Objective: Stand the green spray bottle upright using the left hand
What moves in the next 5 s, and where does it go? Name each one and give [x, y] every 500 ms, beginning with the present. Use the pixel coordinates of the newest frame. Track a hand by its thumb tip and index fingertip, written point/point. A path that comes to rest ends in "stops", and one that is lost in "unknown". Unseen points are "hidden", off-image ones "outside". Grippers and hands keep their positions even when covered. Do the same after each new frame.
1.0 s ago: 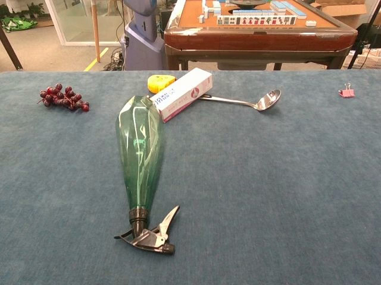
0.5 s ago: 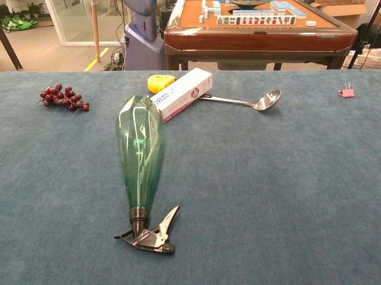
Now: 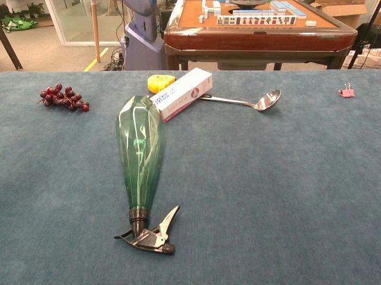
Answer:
green spray bottle: [141, 164] [141, 164] [141, 164] [141, 164] [141, 164] [141, 160] [137, 155] stops
left robot hand: outside [59, 121]/[102, 73] [120, 136]/[163, 95] [142, 151]/[178, 114] [173, 153]/[180, 125] [151, 130]/[145, 114] [108, 121]/[97, 111] [101, 117]/[100, 101] [110, 145]/[146, 112] [120, 164]/[160, 130] [135, 175]/[168, 146]

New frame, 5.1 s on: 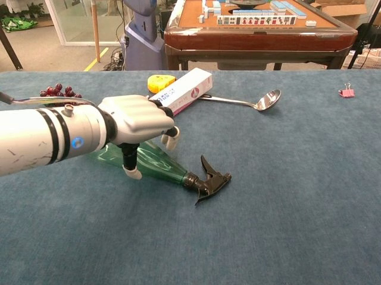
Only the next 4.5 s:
green spray bottle: [136, 154] [136, 151] [133, 148] [136, 124] [144, 79] [137, 79] [126, 82] [113, 84] [104, 85] [105, 84]
left robot hand: [140, 178]/[170, 149] [144, 171]/[169, 150] [142, 170]/[164, 147] [145, 138]/[161, 110] [146, 85]/[152, 51] [139, 80]/[138, 50] [129, 83]/[124, 54] [112, 82]/[111, 52] [95, 75]/[106, 56] [80, 83]/[89, 58]

